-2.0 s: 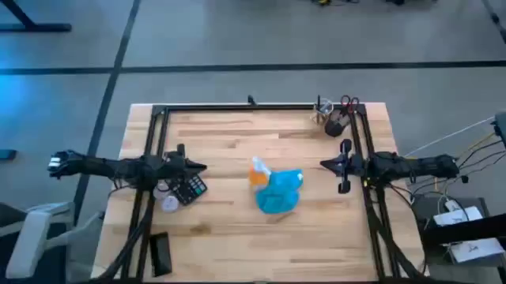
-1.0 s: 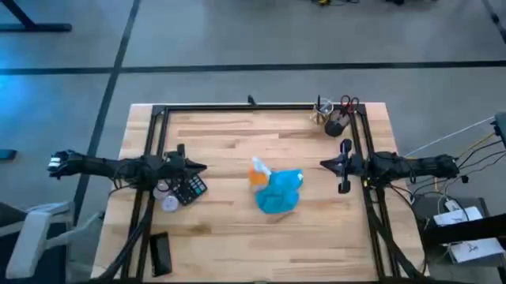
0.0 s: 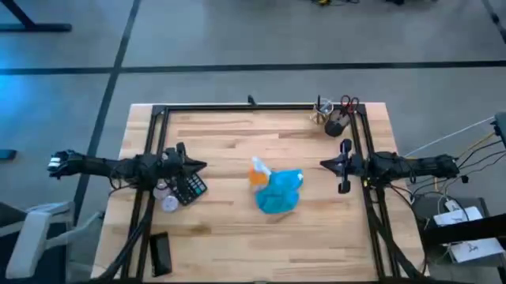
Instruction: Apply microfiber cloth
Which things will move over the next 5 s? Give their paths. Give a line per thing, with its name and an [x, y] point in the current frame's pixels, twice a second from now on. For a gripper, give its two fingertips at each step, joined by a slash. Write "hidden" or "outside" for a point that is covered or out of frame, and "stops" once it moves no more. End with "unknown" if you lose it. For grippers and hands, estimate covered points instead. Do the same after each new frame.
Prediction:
orange spray bottle: [259, 174] [259, 174] [259, 174] [259, 174] [259, 174] [259, 174] [259, 174] [259, 174] [258, 176] [253, 179] [265, 186]
left gripper: [207, 163]/[207, 165] [206, 159]/[206, 161] [215, 162]/[215, 164] [220, 166]/[220, 167] [225, 166]/[225, 172] [235, 166]/[233, 180] [249, 160]/[245, 178] [256, 157]/[251, 175] [253, 164]/[250, 182] [242, 170]/[238, 183] [254, 185]/[250, 196]

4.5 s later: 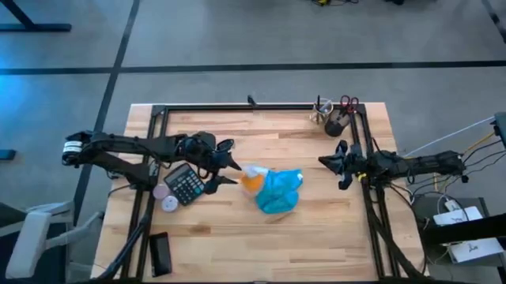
orange spray bottle: [253, 179] [265, 186] [276, 194] [281, 196] stops
blue microfiber cloth: [279, 192] [286, 190] [293, 188] stops
smartphone with pink back: [161, 254] [161, 254] [161, 254] [161, 254] [161, 254] [161, 254] [161, 254] [161, 254] [161, 255] [184, 246] [199, 239]
left gripper: [242, 170]/[238, 183] [254, 185]/[250, 196] [266, 200]/[262, 208] [264, 204]/[261, 211] [266, 202]/[263, 209] [246, 213]/[240, 221] [212, 234]/[200, 242] [190, 246]/[174, 253] [177, 253]/[159, 258] [193, 246]/[176, 252] [204, 236]/[192, 244]
right gripper: [318, 159]/[318, 160] [312, 161]/[312, 162] [305, 163]/[305, 165] [311, 162]/[311, 164] [311, 171]/[311, 173] [309, 179]/[309, 181] [305, 186]/[305, 188] [297, 205]/[297, 208] [285, 233]/[286, 236] [261, 243]/[262, 246] [240, 238]/[241, 241]

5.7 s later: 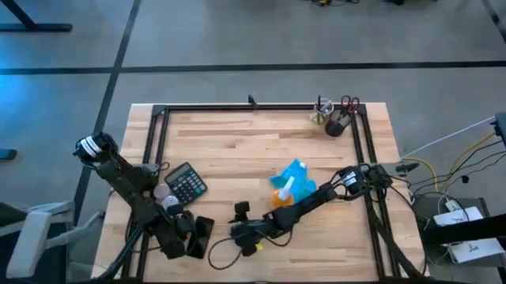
smartphone with pink back: [200, 237] [203, 238] [210, 237] [219, 239] [224, 239] [227, 239] [227, 239] [227, 237] [228, 234] [229, 230] [223, 219]
left gripper: [200, 234]/[192, 242] [202, 234]/[197, 242] [208, 235]/[204, 243] [219, 236]/[216, 244] [223, 235]/[220, 243] [225, 234]/[222, 242] [227, 235]/[223, 243] [226, 232]/[222, 241] [223, 225]/[220, 235] [211, 211]/[210, 219] [209, 208]/[204, 221]
right gripper: [229, 229]/[231, 236] [225, 221]/[229, 237] [225, 224]/[230, 238] [226, 227]/[230, 240] [227, 229]/[231, 241] [229, 231]/[233, 241] [230, 234]/[233, 241] [230, 234]/[232, 239] [231, 232]/[233, 237] [234, 227]/[235, 231] [230, 218]/[230, 222]

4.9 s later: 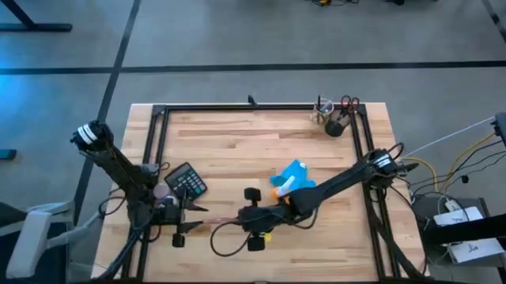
smartphone with pink back: [224, 221] [220, 212] [218, 209] [216, 207] [219, 203] [221, 194] [225, 192] [229, 196] [224, 191] [218, 186] [223, 168]
left gripper: [209, 210]/[204, 222] [208, 203]/[205, 218] [211, 199]/[209, 212] [213, 198]/[212, 207] [214, 198]/[213, 202] [225, 187]/[226, 191] [238, 185]/[238, 189] [244, 190]/[244, 194] [239, 184]/[239, 188] [234, 179]/[234, 183] [236, 158]/[237, 162]
right gripper: [231, 219]/[231, 223] [227, 211]/[226, 216] [225, 209]/[224, 215] [223, 207]/[222, 213] [229, 202]/[227, 212] [263, 195]/[260, 206] [285, 191]/[281, 205] [287, 189]/[283, 206] [288, 186]/[285, 204] [289, 183]/[287, 201] [290, 175]/[289, 196]

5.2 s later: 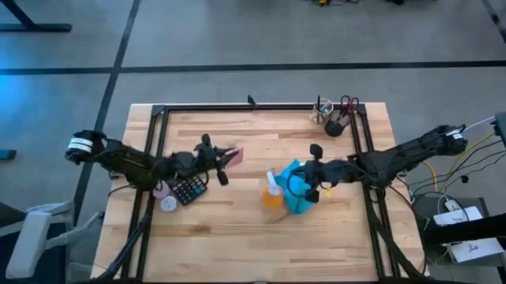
smartphone with pink back: [226, 160] [227, 155] [228, 151] [232, 152] [240, 148] [244, 146] [248, 143] stops
left gripper: [237, 148]/[239, 152] [238, 143]/[239, 147] [238, 138]/[239, 141] [241, 140]/[243, 143] [249, 137]/[250, 140] [253, 134]/[254, 138] [255, 131]/[257, 135] [258, 129]/[260, 133] [259, 130]/[261, 134] stops
right gripper: [290, 171]/[290, 193] [288, 164]/[287, 186] [287, 158]/[284, 180] [280, 166]/[284, 189] [271, 170]/[280, 194] [268, 172]/[277, 196] [265, 174]/[274, 198] [263, 176]/[270, 200] [263, 176]/[270, 198] stops

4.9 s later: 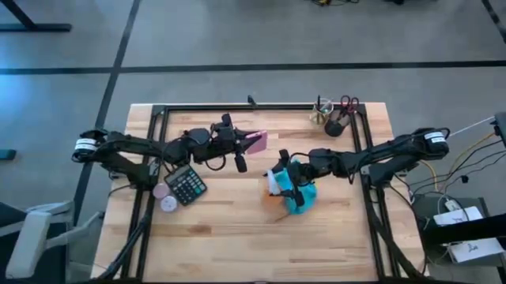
smartphone with pink back: [251, 143] [249, 134] [253, 130] [258, 137] [255, 143] [253, 148] [252, 148] [253, 148] [255, 147] [253, 145] [248, 143]
left gripper: [260, 133]/[262, 136] [257, 133]/[259, 137] [256, 137]/[259, 141] [261, 149]/[264, 153] [260, 155]/[263, 159] [259, 160]/[263, 164] [259, 160]/[263, 164] [260, 160]/[263, 164] [263, 160]/[266, 164] [262, 159]/[265, 163] [256, 155]/[259, 159]

